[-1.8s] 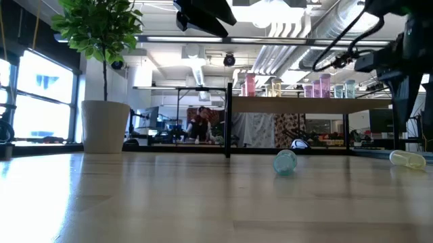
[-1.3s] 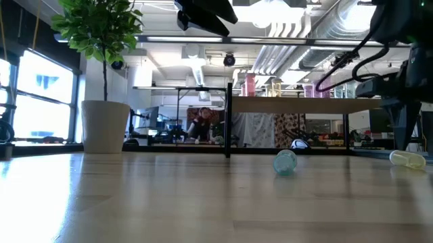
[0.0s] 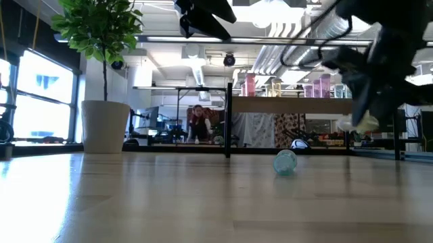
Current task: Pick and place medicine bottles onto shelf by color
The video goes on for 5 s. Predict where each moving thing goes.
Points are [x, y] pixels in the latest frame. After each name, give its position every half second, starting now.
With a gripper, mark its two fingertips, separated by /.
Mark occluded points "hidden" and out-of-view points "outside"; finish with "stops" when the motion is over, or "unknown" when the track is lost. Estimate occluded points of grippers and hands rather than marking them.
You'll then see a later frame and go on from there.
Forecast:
yellow translucent medicine bottle: [359, 123] [308, 57] [278, 18] hidden hidden hidden hidden hidden hidden [259, 3] [261, 4]
robot's left gripper: [228, 38]/[233, 23] [231, 31]/[234, 10] [252, 3]/outside outside outside outside outside outside outside outside [268, 2]/outside
robot's right gripper: [360, 128]/[369, 132] [296, 54]/[301, 61] outside/[275, 6] outside outside outside outside outside outside outside outside

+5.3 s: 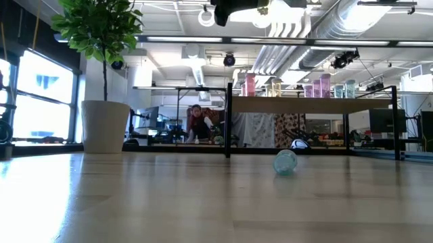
yellow translucent medicine bottle: [262, 5] [262, 5] [262, 5] [264, 6] [275, 4] [291, 20] [289, 57] [285, 71] [282, 82] stops
robot's left gripper: [268, 2]/outside [268, 2]/outside [268, 2]/outside [267, 3]/outside [262, 12]/outside stops
robot's right gripper: outside outside outside outside outside [290, 9]/[293, 11] [287, 51]/[290, 53] [283, 62]/[285, 63] [277, 73]/[278, 74] [279, 76]/[280, 77] [280, 77]/[281, 78]

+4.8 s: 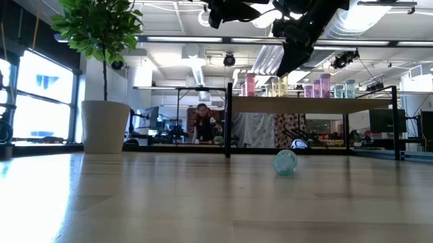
blue translucent medicine bottle: [285, 163] [285, 163] [285, 163] [285, 163] [285, 163] [285, 163] [285, 163] [285, 163] [283, 162] [276, 161] [281, 161]
robot's left gripper: [260, 14]/[267, 2] [260, 14]/[267, 2] [260, 14]/[267, 2] [258, 19]/[266, 6] [247, 38]/[259, 20] [239, 33]/[254, 10] [247, 86]/[269, 68] [262, 131]/[288, 119] [270, 162]/[296, 155] [258, 171]/[277, 175] [262, 172]/[270, 174]
robot's right gripper: [280, 77]/[281, 78] [278, 76]/[279, 77] [278, 76]/[280, 78] [276, 69]/[278, 71] [273, 44]/[277, 47] [278, 27]/[282, 33] [280, 22]/[285, 28] stops

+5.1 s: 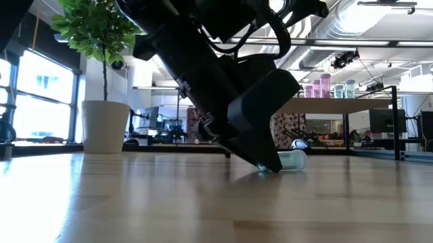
blue translucent medicine bottle: [281, 161] [302, 136] [311, 79] [316, 30] [306, 23] [303, 16] [299, 7] [299, 7] [300, 8] [303, 9] [321, 16]
robot's left gripper: [263, 171]/[270, 173] [284, 146]/[291, 143] [319, 81]/[325, 72] [313, 40]/[316, 31] [304, 30]/[307, 22] [305, 24]/[308, 16] [304, 14]/[306, 5] [304, 15]/[306, 6] [304, 15]/[306, 7] [304, 16]/[306, 7] [299, 27]/[305, 8]
robot's right gripper: [282, 21]/[287, 28] [297, 4]/[301, 11] [330, 13]/[333, 19] [334, 18]/[337, 27] outside/[313, 8] outside/[310, 5] outside/[301, 7] outside/[303, 17] [299, 4]/[301, 16] [299, 5]/[301, 14] [310, 16]/[313, 24]

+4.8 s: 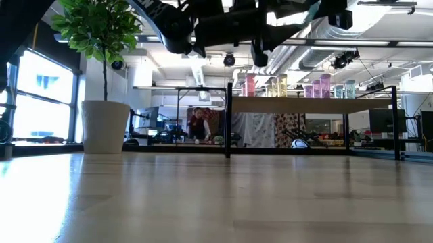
blue translucent medicine bottle: [313, 11] [333, 23] [371, 45] [367, 59] [363, 73] [361, 82] [361, 83] stops
robot's left gripper: [303, 23]/[307, 7] [297, 29]/[301, 10] [296, 27]/[301, 9] [281, 23]/[288, 9] [273, 18]/[281, 6] [273, 21]/[281, 9] stops
robot's right gripper: [303, 10]/[306, 19] [327, 19]/[330, 26] [363, 42]/[370, 44] [366, 66]/[373, 67] [360, 75]/[366, 75] [354, 84]/[361, 84] stops

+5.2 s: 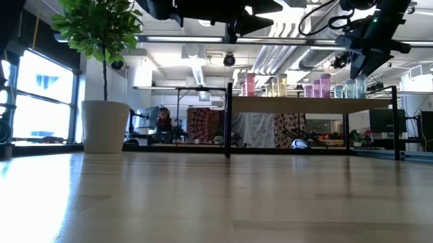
robot's left gripper: [273, 21]/[281, 9] [269, 10]/outside outside [188, 6]/outside [136, 37]/[128, 22] [120, 73]/[111, 61] [115, 89]/[108, 76] stops
robot's right gripper: [353, 79]/[362, 80] [351, 65]/[360, 67] [326, 15]/[329, 23] outside/[318, 10] outside outside [335, 1]/[331, 14] [332, 45]/[328, 56] [332, 68]/[328, 79] [329, 72]/[327, 84] [329, 73]/[327, 84]

